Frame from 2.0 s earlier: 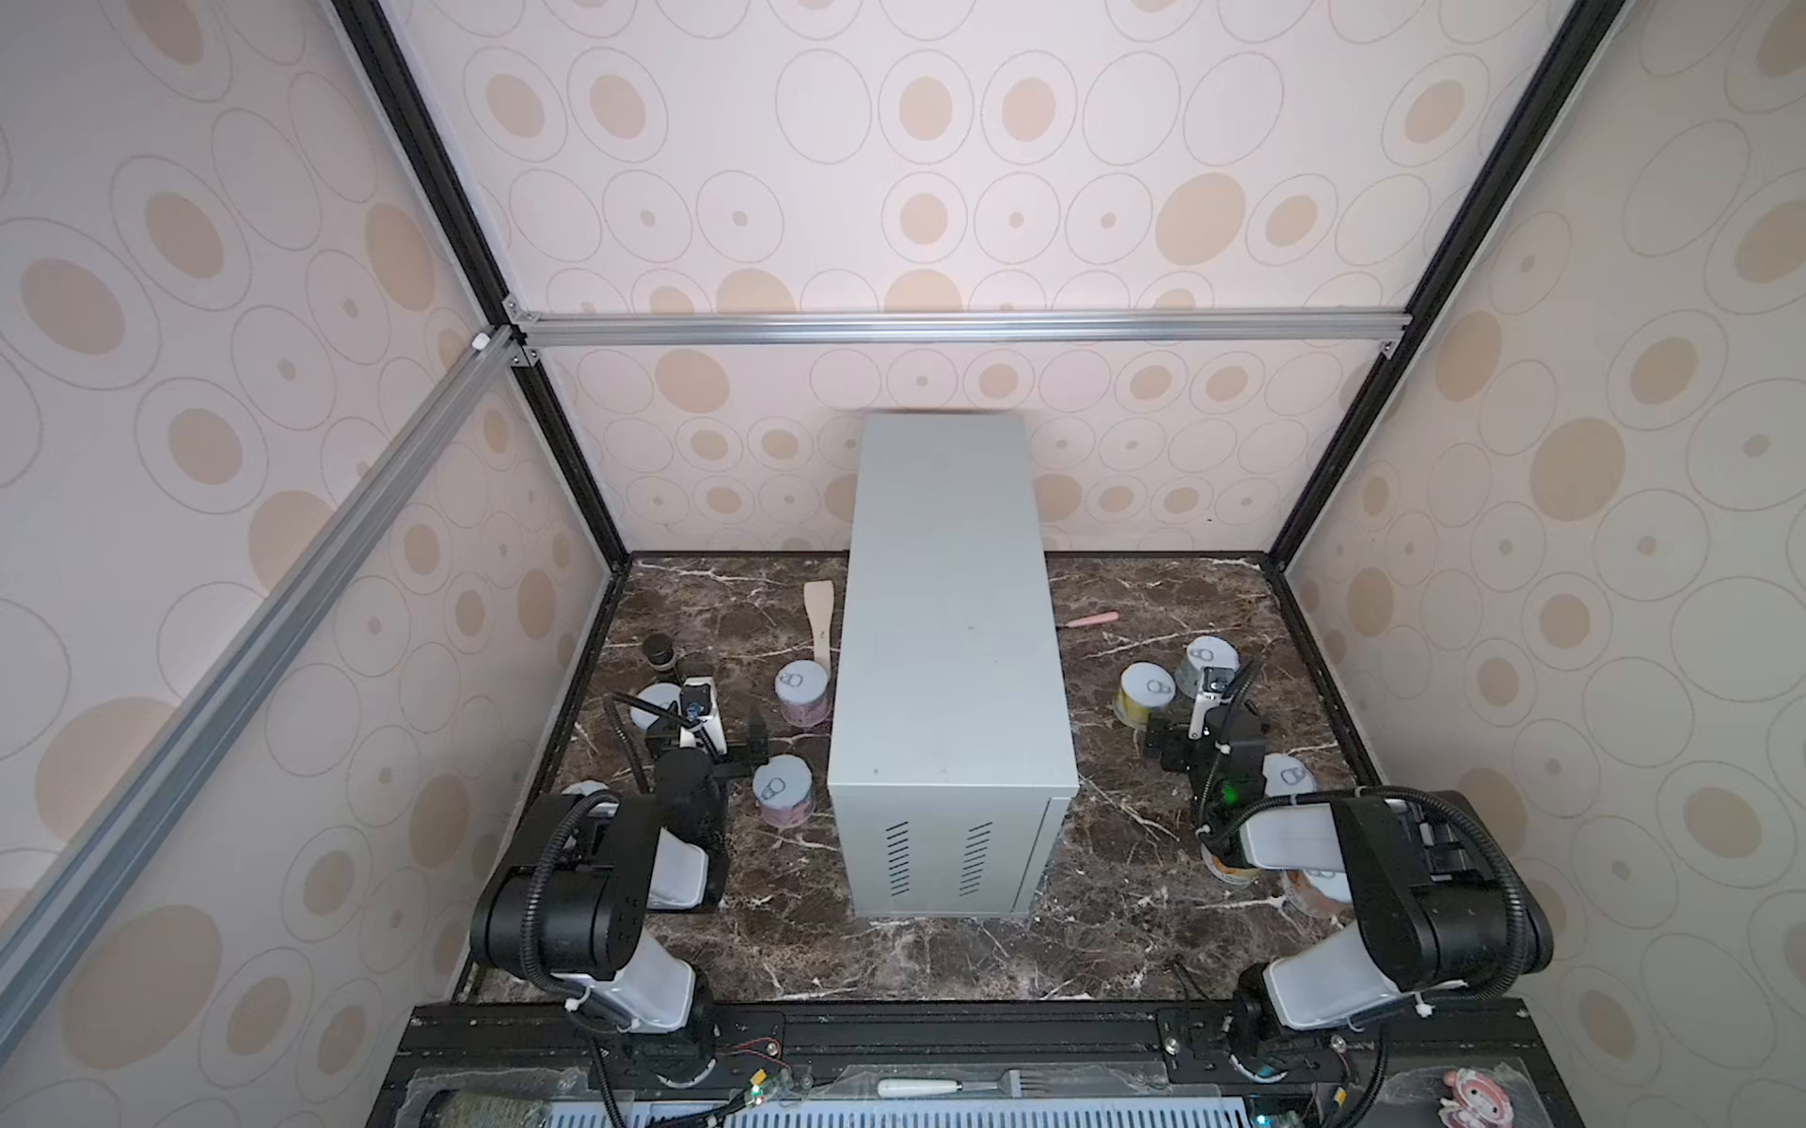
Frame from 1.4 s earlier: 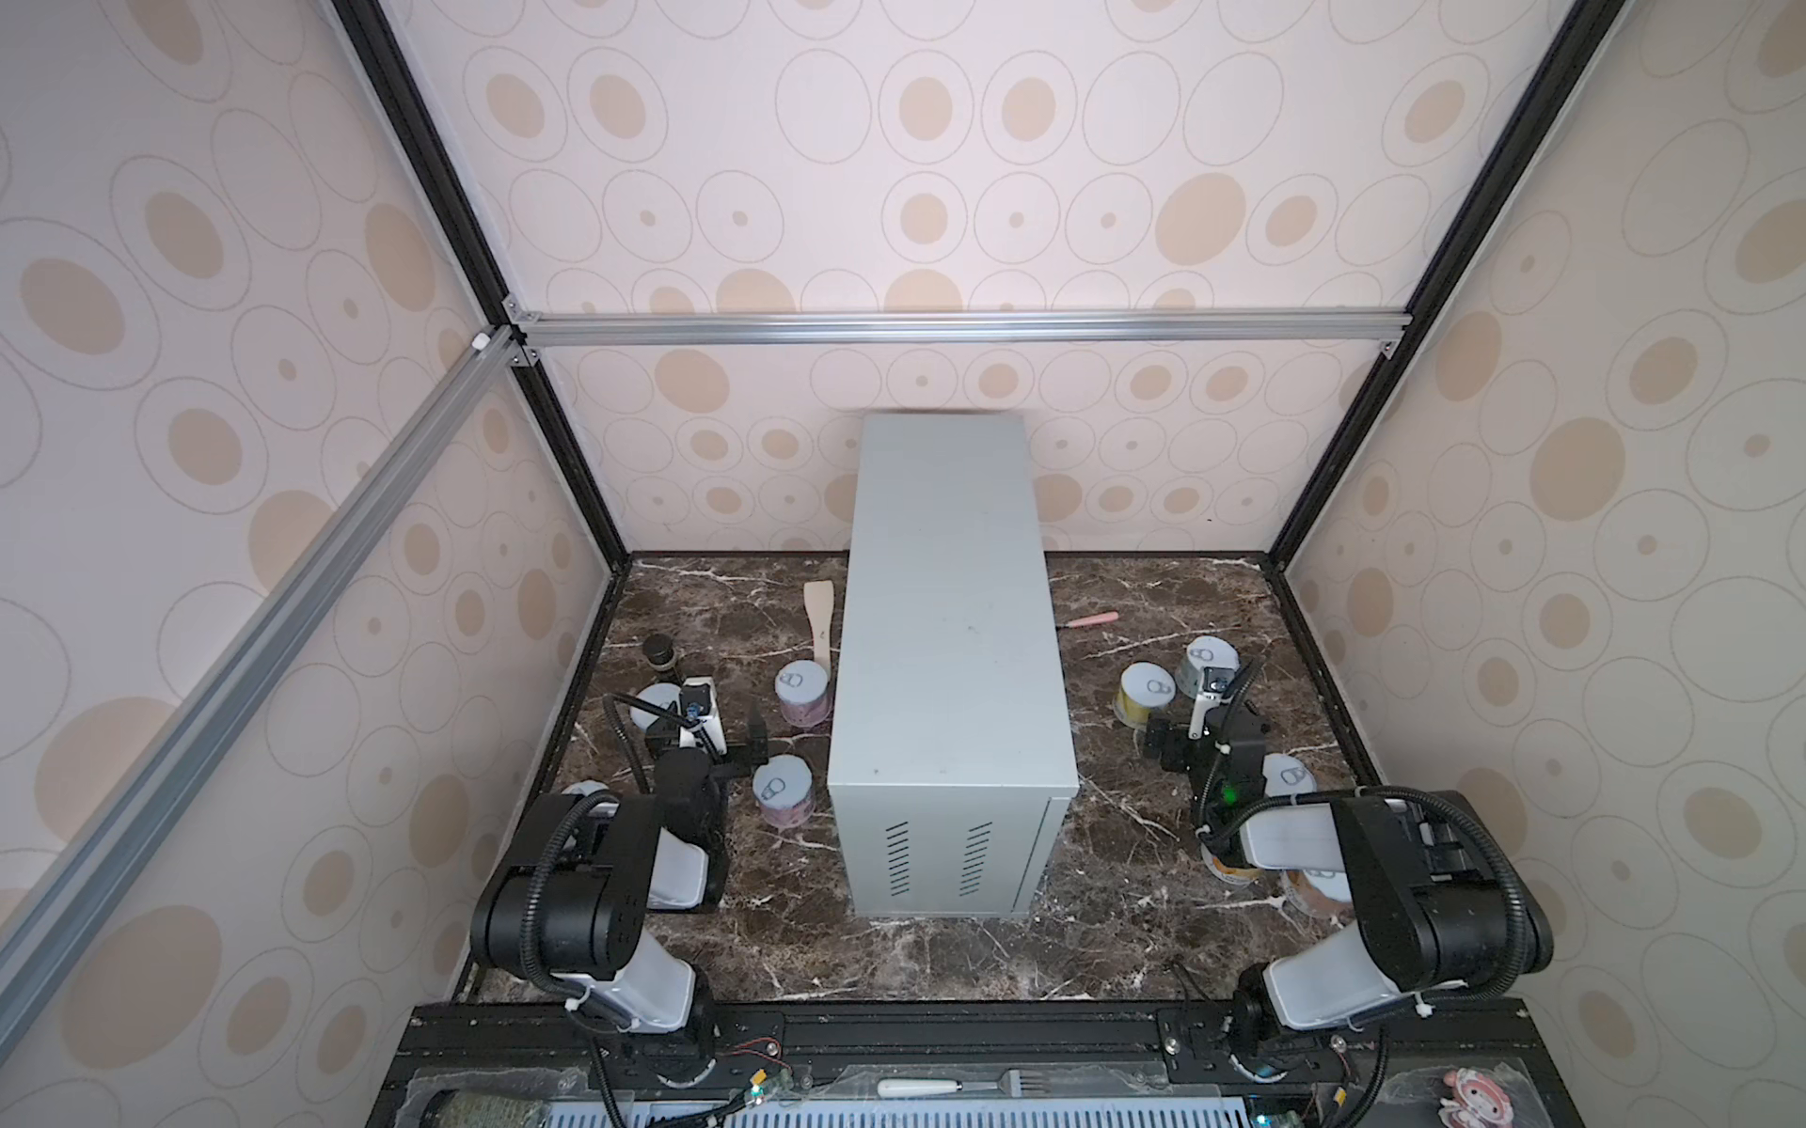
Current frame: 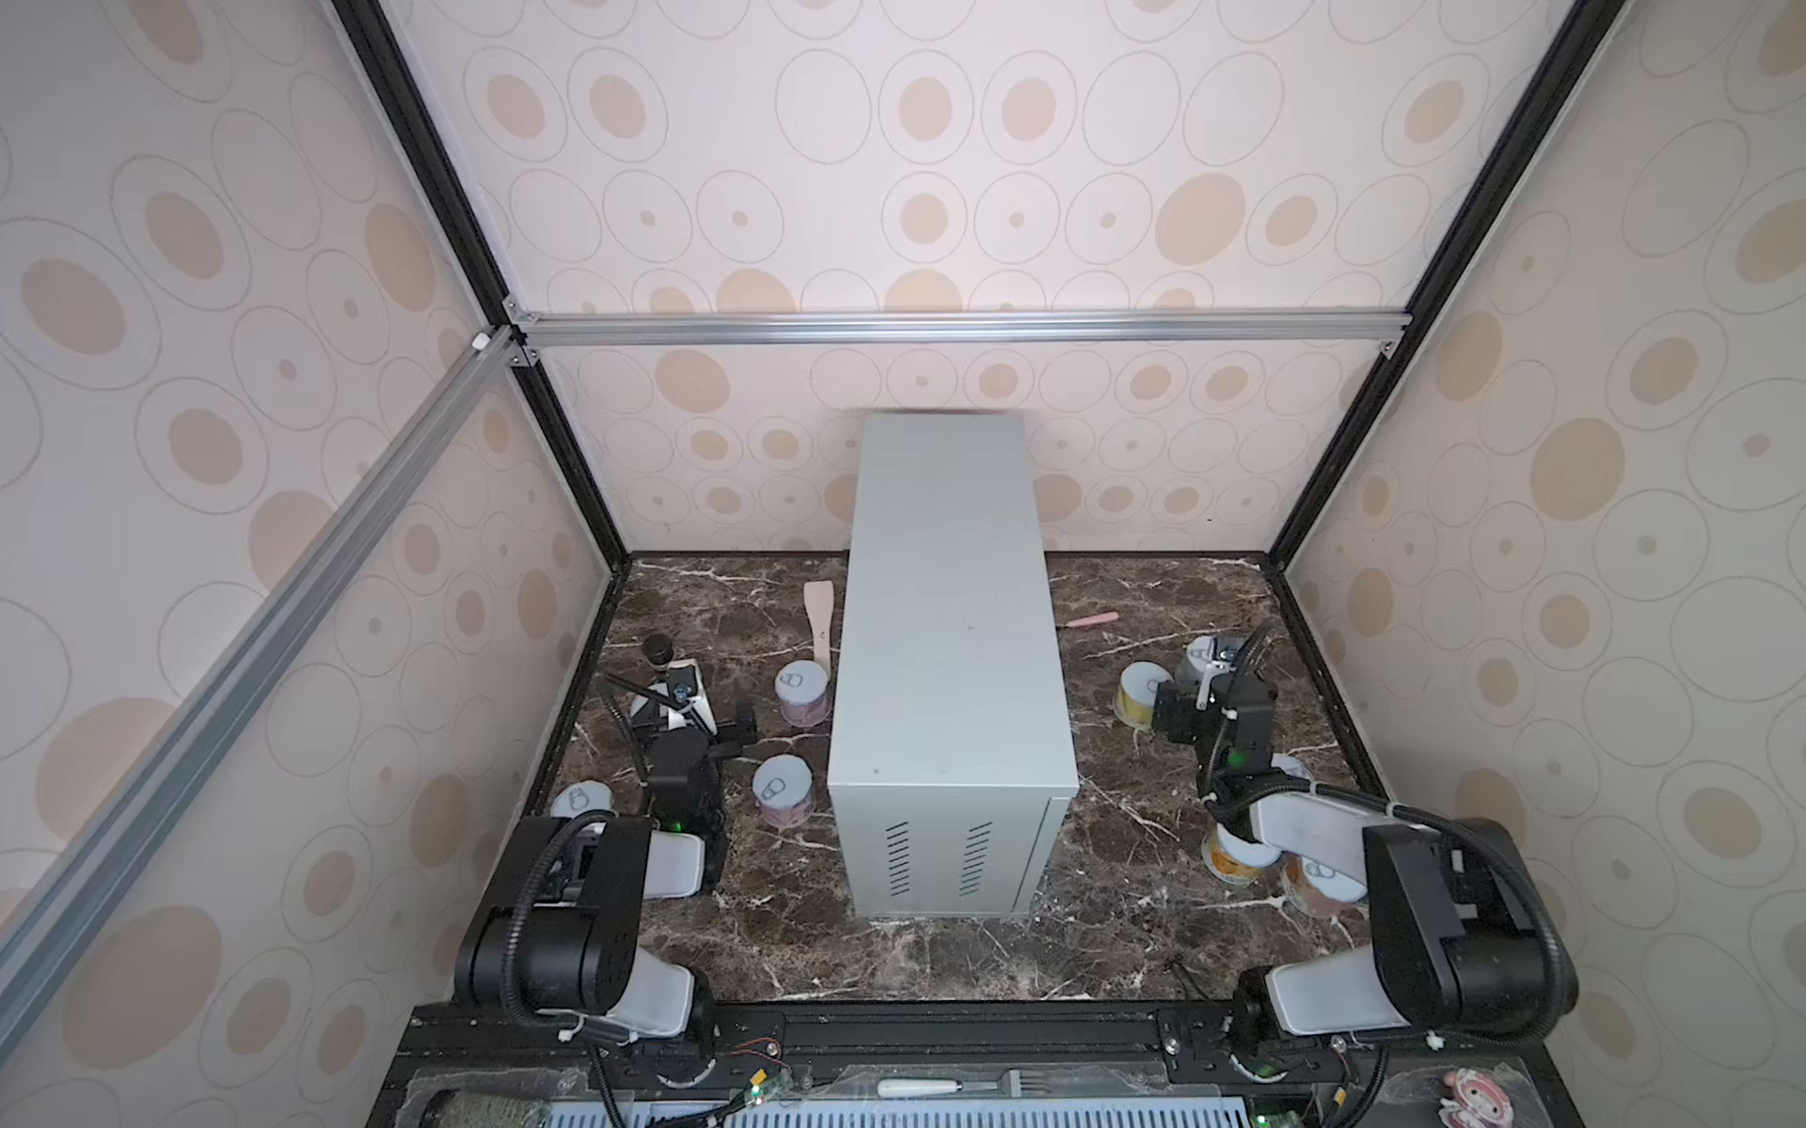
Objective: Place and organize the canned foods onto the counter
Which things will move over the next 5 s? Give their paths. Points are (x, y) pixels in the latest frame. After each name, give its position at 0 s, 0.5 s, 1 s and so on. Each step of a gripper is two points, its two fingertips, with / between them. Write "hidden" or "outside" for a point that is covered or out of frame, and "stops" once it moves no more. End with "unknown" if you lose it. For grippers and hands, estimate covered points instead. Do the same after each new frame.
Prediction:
yellow can: (1143, 694) (1143, 694) (1143, 694) (1143, 694) (1143, 694) (1134, 697) (1126, 694) (1126, 694) (1129, 694) (1143, 657) (1151, 632)
robot's left gripper: (660, 693)/(734, 683) (607, 619)/(690, 595) (638, 698)/(717, 672) (678, 728)/(752, 707) (686, 710)/(759, 692) (685, 715)/(759, 697) (686, 714)/(759, 696) (688, 715)/(761, 697) (685, 709)/(758, 692) stops
robot's right gripper: (1172, 680)/(1243, 688) (1200, 647)/(1279, 667) (1197, 704)/(1280, 723) (1180, 746)/(1259, 768) (1131, 708)/(1200, 724) (1108, 682)/(1173, 697) (1100, 671)/(1154, 684) (1103, 674)/(1149, 684) (1103, 681)/(1151, 688) (1114, 641)/(1167, 645) (1119, 616)/(1178, 614)

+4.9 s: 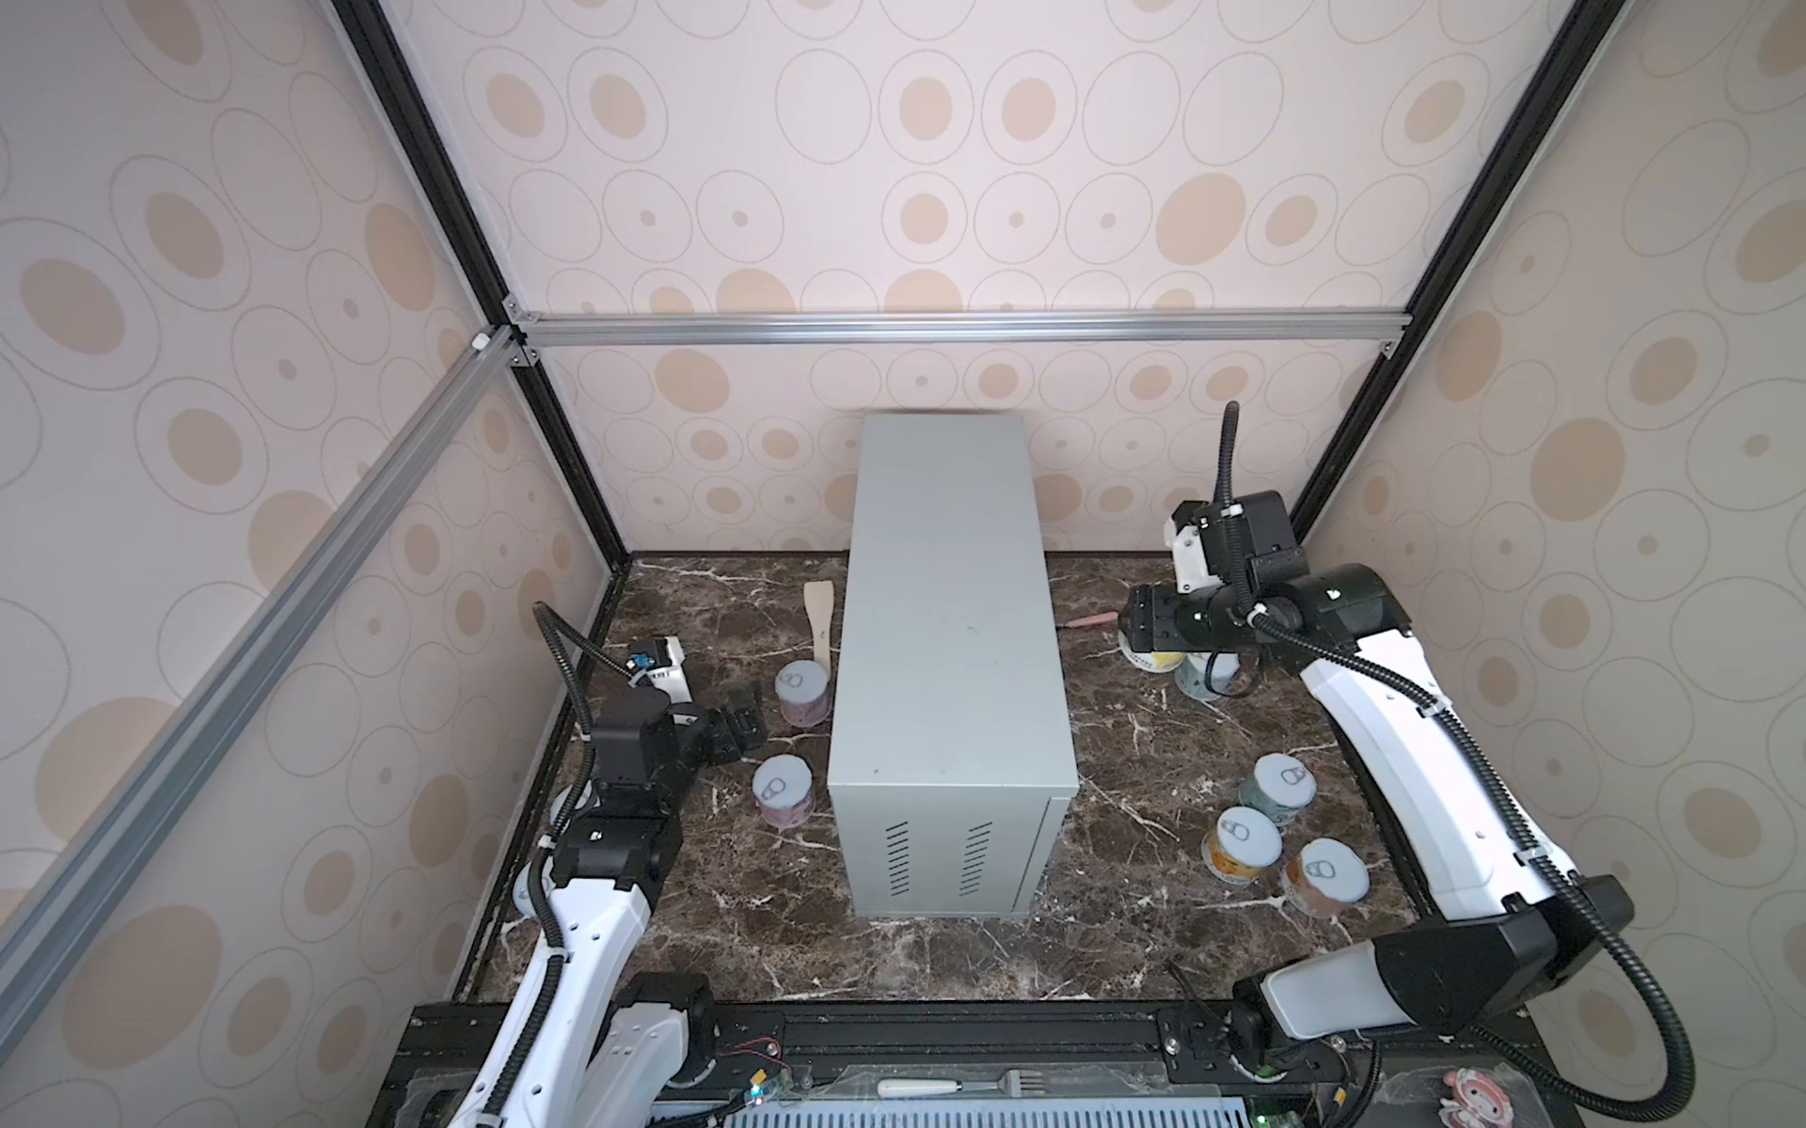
yellow can: (1151, 634) (1146, 615) (1101, 600) (1002, 608) (961, 590) (957, 589) (961, 587) (951, 584) (930, 557) (931, 508) (914, 462)
robot's right gripper: (1122, 618)/(1180, 617) (1110, 602)/(1173, 591) (1057, 589)/(1117, 567) (956, 617)/(1009, 586) (916, 593)/(968, 563) (899, 604)/(963, 565) (921, 619)/(989, 574) (927, 622)/(978, 590) (903, 587)/(954, 559) (907, 531)/(955, 511) (894, 483)/(937, 466)

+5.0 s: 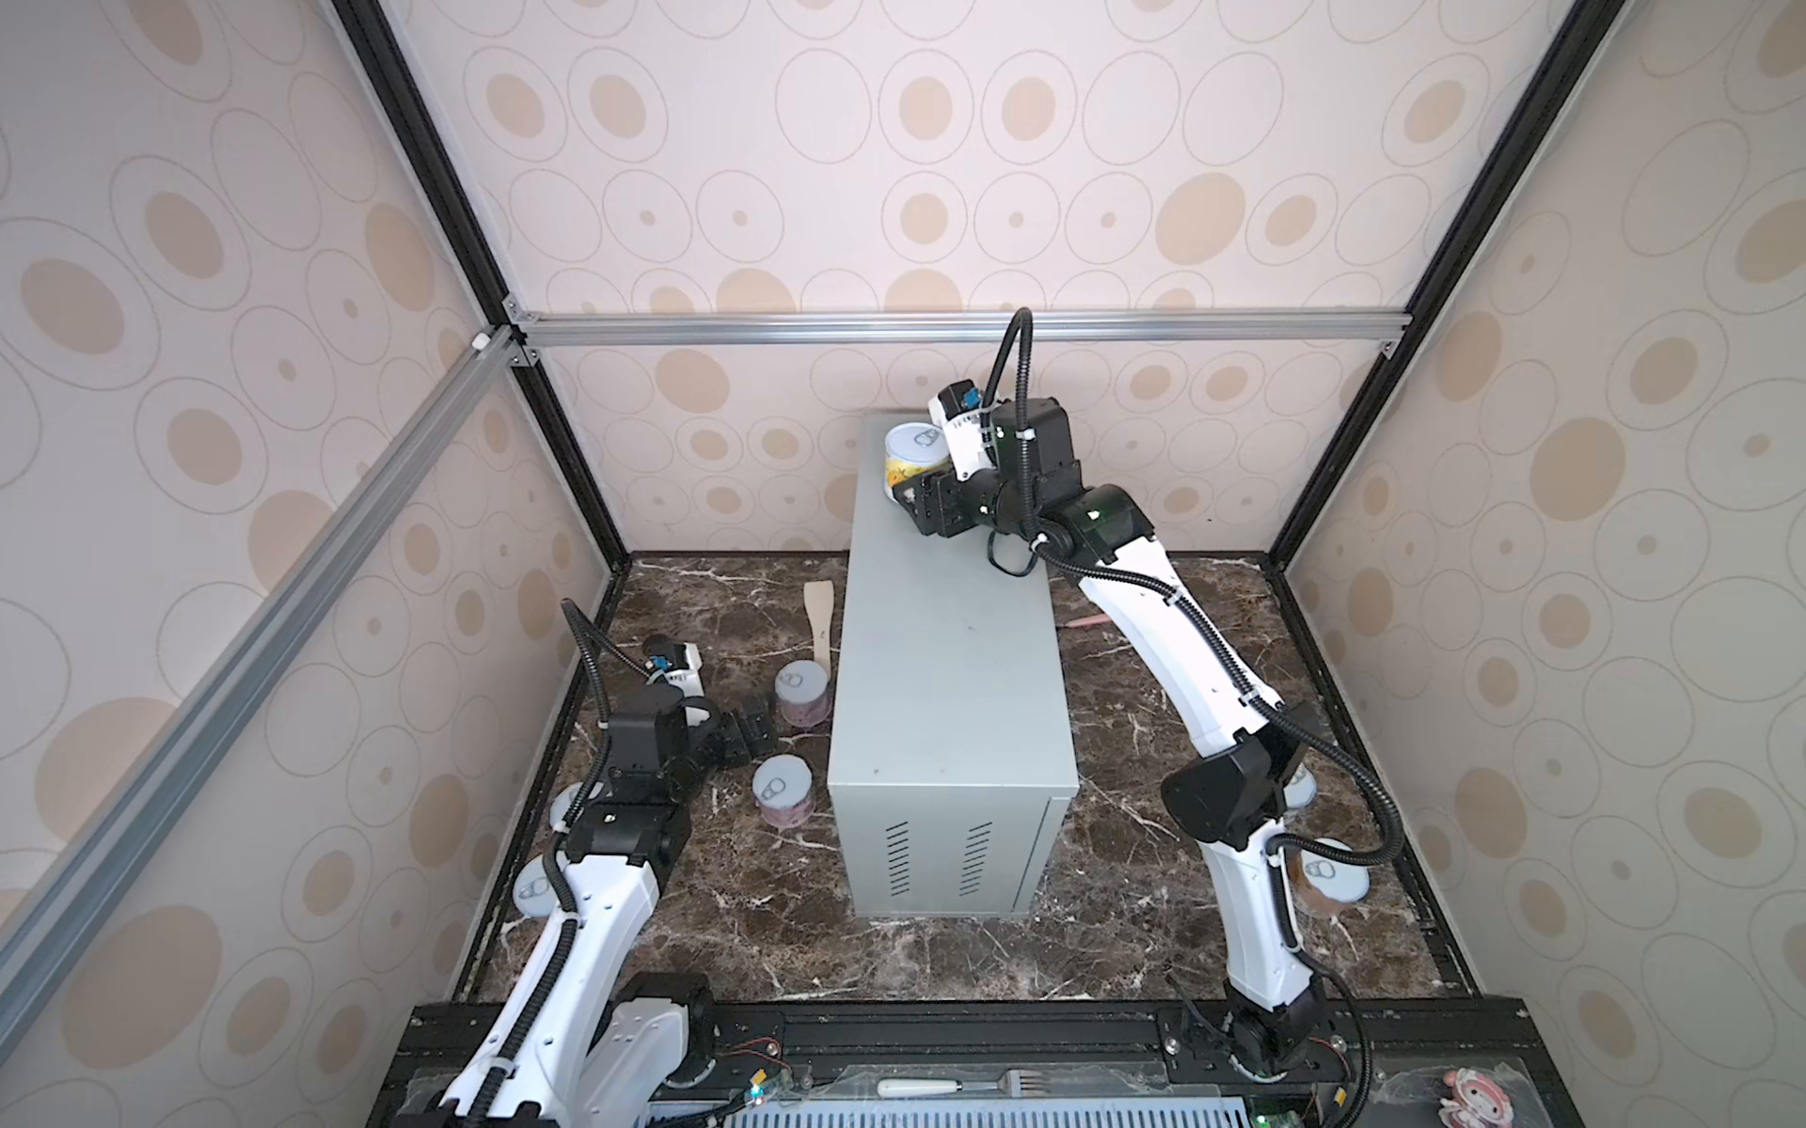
robot's left gripper: (704, 712)/(774, 698) (708, 715)/(777, 701) (709, 716)/(778, 701) (709, 715)/(778, 701) (708, 714)/(777, 700) (716, 708)/(790, 700) (742, 718)/(819, 716) (746, 770)/(821, 764) (745, 793)/(818, 783) stops
robot's right gripper: (894, 483)/(937, 466) (885, 464)/(927, 444) (884, 453)/(926, 434) (879, 454)/(928, 431) (881, 463)/(942, 435) (918, 487)/(982, 463) (1024, 578)/(1096, 555) (1186, 611)/(1249, 631) (1156, 672)/(1200, 705) (1145, 675)/(1189, 705) (1139, 677)/(1183, 705)

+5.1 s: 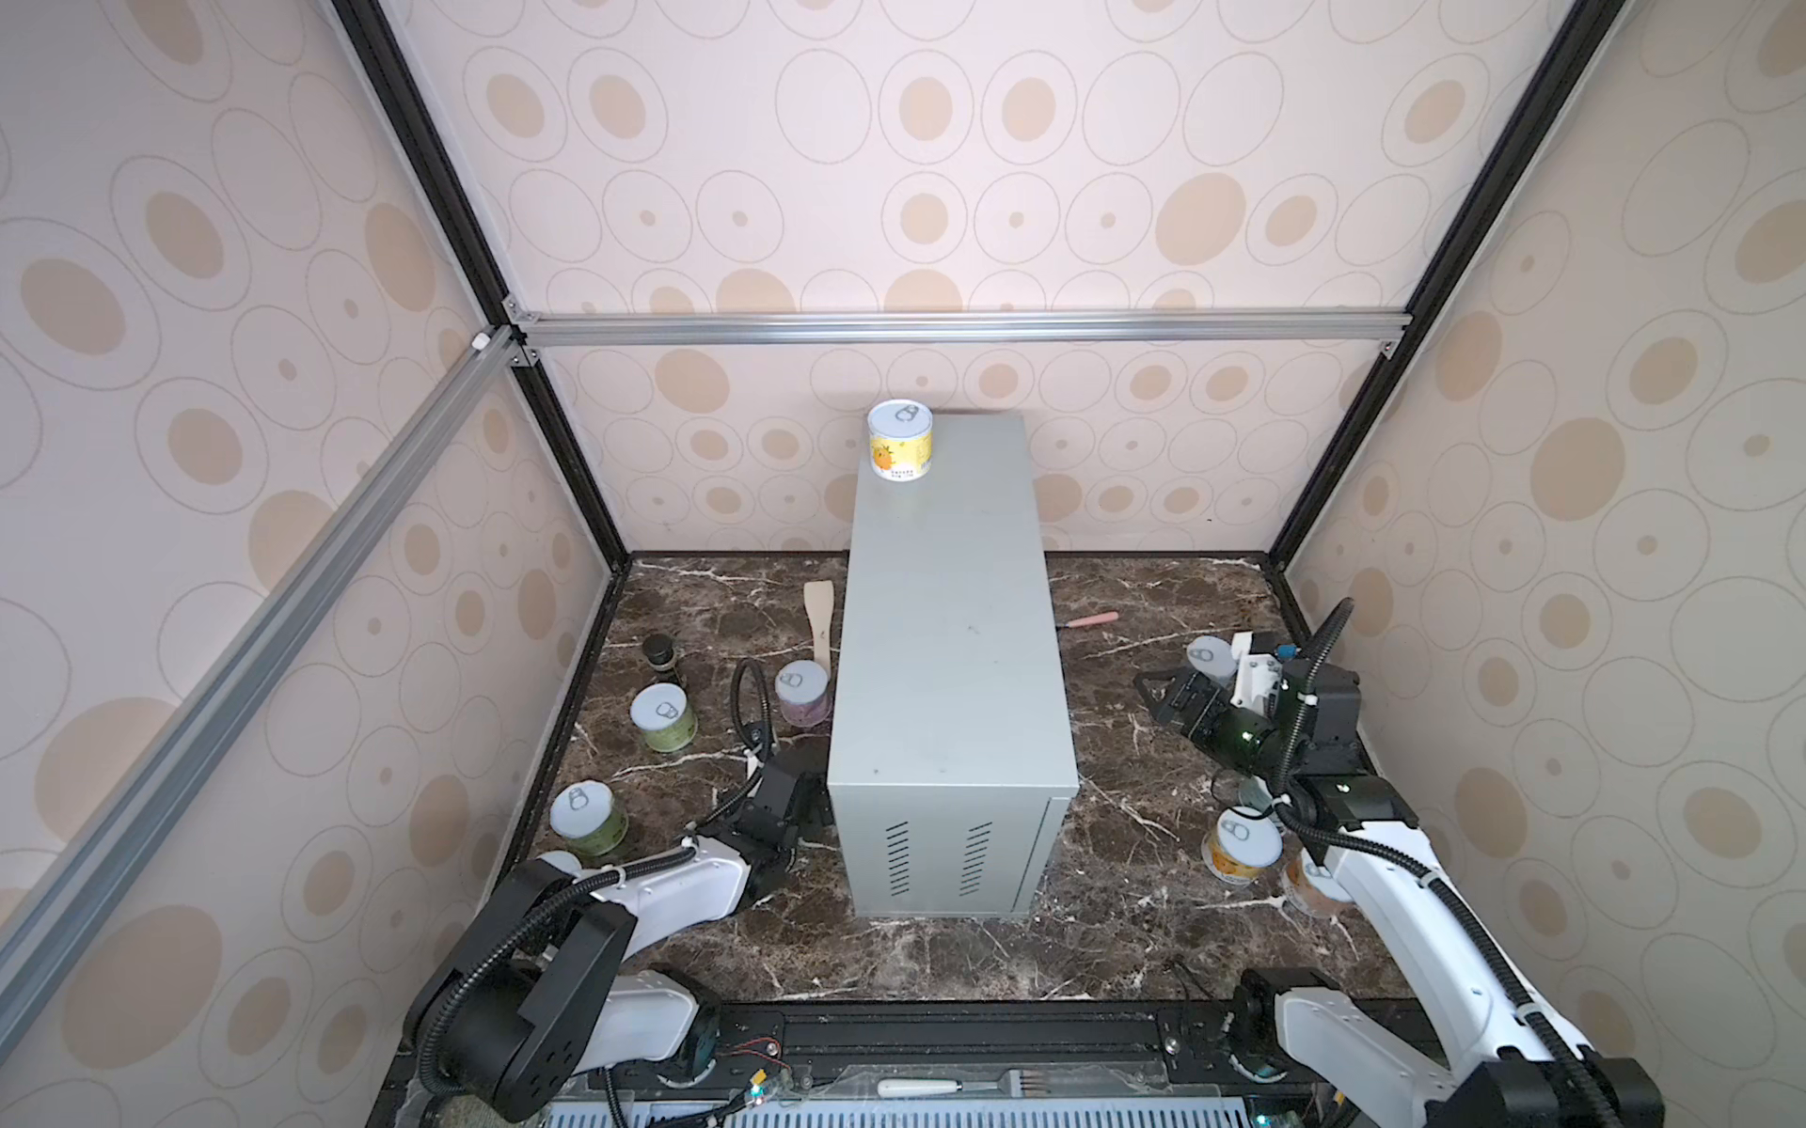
pink can: hidden hidden (765, 759) (740, 724) (738, 656) (778, 580) (830, 545) (875, 503) (888, 496) stops
robot's left gripper: (752, 795)/(813, 781) (751, 790)/(805, 777) (741, 761)/(798, 748) (714, 731)/(776, 718) (707, 650)/(776, 642) (756, 573)/(826, 575) (808, 540)/(874, 548) (852, 507)/(914, 518) (868, 493)/(931, 506) (871, 489)/(951, 510) (837, 505)/(917, 526)
robot's right gripper: (1139, 677)/(1182, 706) (1135, 683)/(1178, 710) (1132, 693)/(1175, 719) (1126, 694)/(1172, 714) (1119, 653)/(1167, 669) (1106, 640)/(1158, 652) (1091, 643)/(1145, 650) (1087, 644)/(1143, 650) (1086, 649)/(1143, 654) (1092, 648)/(1149, 652) (1108, 647)/(1166, 651)

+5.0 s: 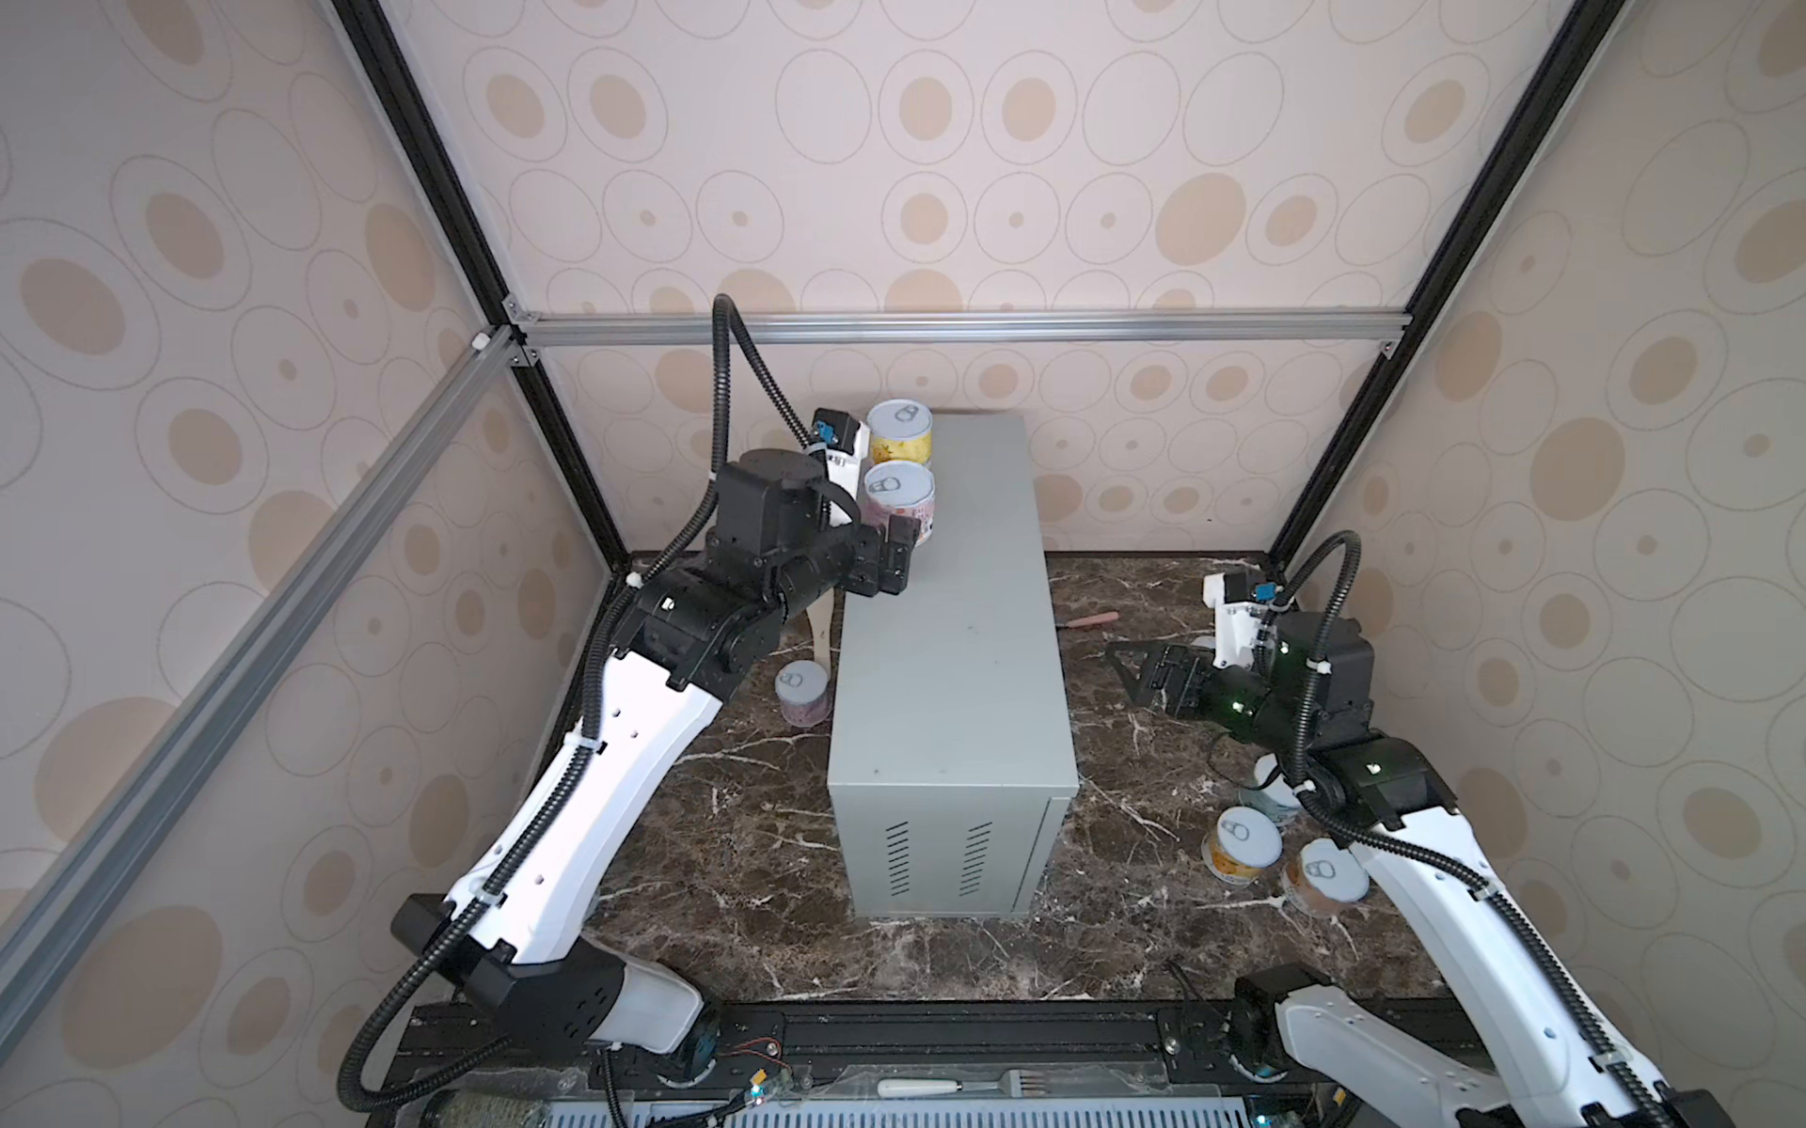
robot's left gripper: (837, 505)/(917, 526) (847, 552)/(914, 566) (852, 530)/(915, 537) (853, 504)/(912, 507) (852, 504)/(924, 511) (791, 512)/(878, 522) (733, 646)/(819, 648) (713, 747)/(791, 727) (718, 759)/(793, 735) (714, 745)/(790, 722) (717, 743)/(791, 721)
robot's right gripper: (1108, 647)/(1166, 651) (1107, 677)/(1164, 683) (1102, 676)/(1159, 682) (1089, 676)/(1145, 683) (1086, 674)/(1142, 682) (1114, 677)/(1178, 689) (1151, 722)/(1225, 743) (1191, 759)/(1269, 791) (1210, 800)/(1284, 844) (1192, 780)/(1261, 821) (1158, 758)/(1225, 792)

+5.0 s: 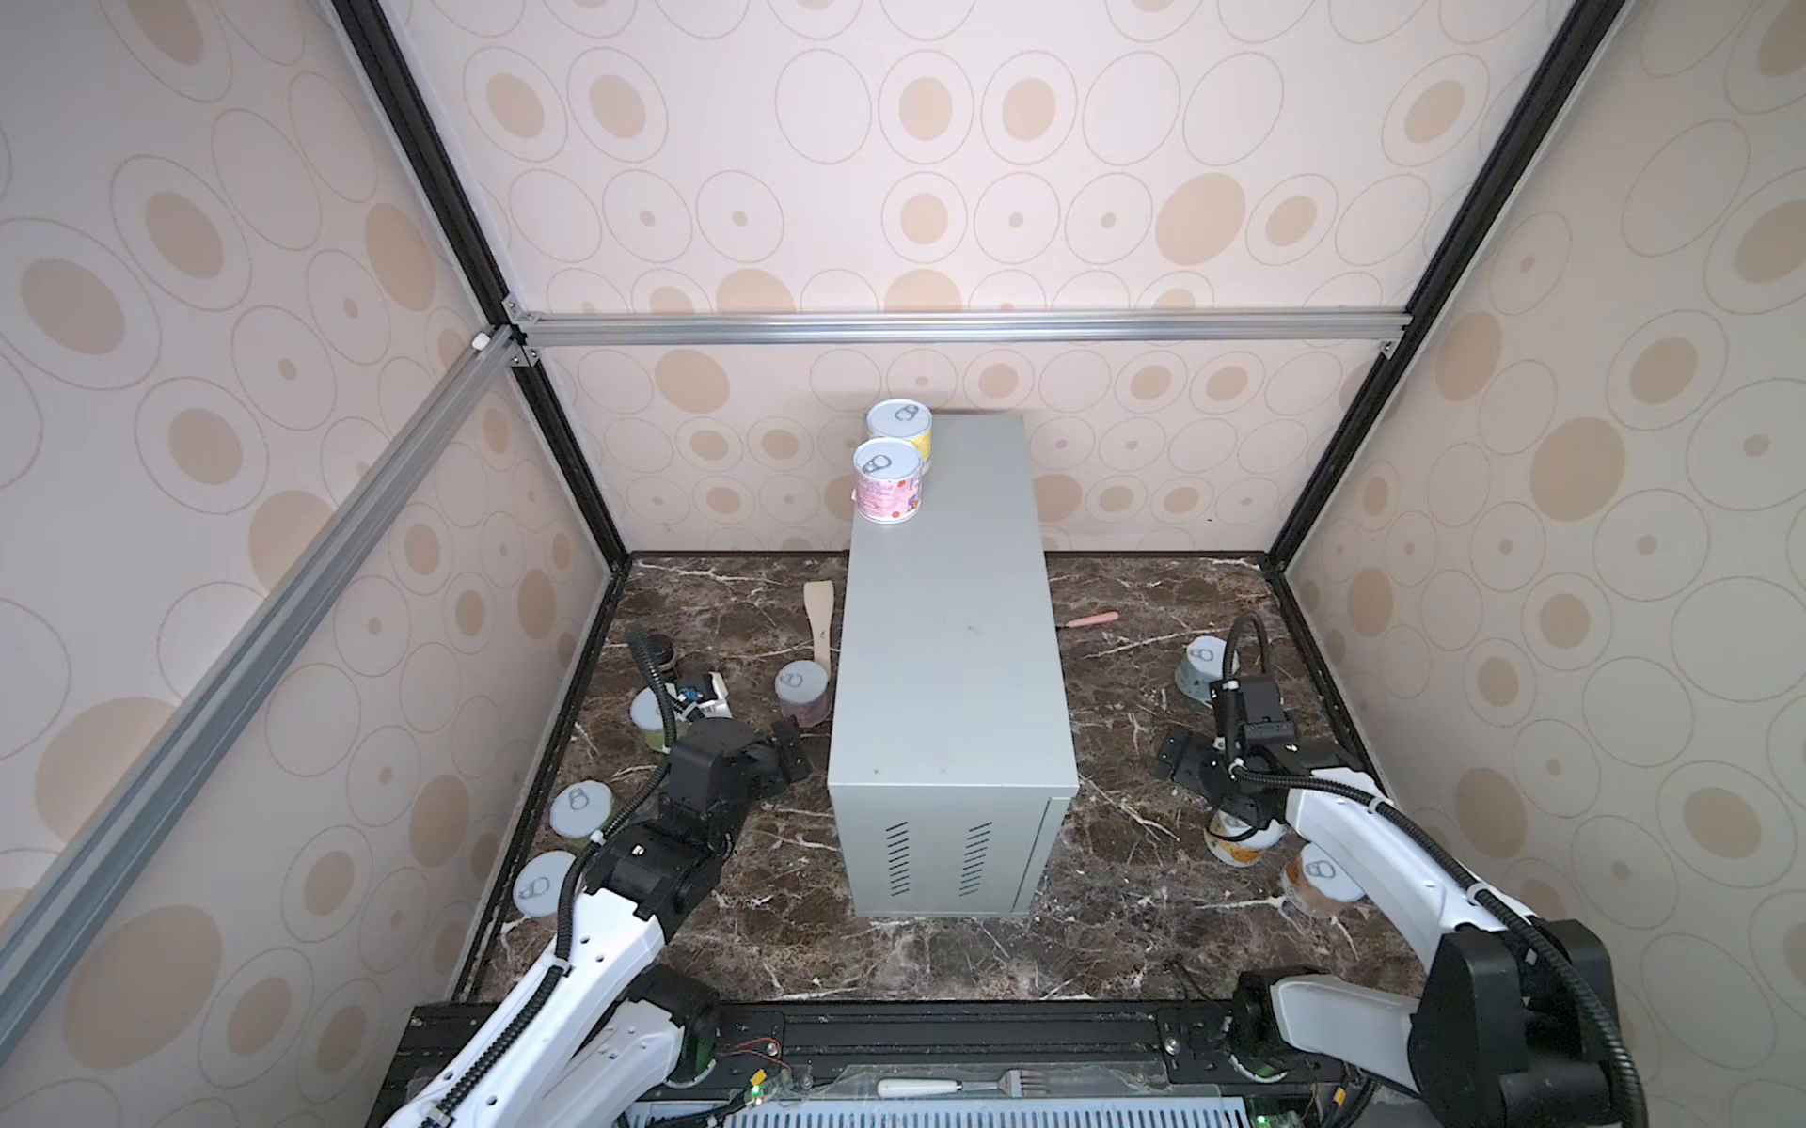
orange can: (1242, 832) (1222, 812) (1219, 812) (1216, 812) (1214, 812) (1210, 808) (1207, 796) (1202, 740) (1207, 665) (1147, 565) (1047, 572)
robot's left gripper: (717, 743)/(791, 720) (719, 742)/(793, 721) (734, 726)/(806, 716) (755, 729)/(823, 722) (761, 732)/(827, 725) (763, 734)/(829, 726) (761, 733)/(827, 726) (749, 712)/(819, 707) (734, 671)/(810, 671) (733, 658)/(811, 656) (745, 681)/(818, 679)
robot's right gripper: (1160, 758)/(1228, 793) (1132, 754)/(1199, 785) (1175, 756)/(1248, 791) (1188, 785)/(1259, 824) (1184, 783)/(1249, 822) (1188, 790)/(1237, 817) (1179, 778)/(1230, 803) (1175, 725)/(1227, 743) (1173, 653)/(1227, 662) (1108, 561)/(1163, 553) (995, 591)/(1048, 563)

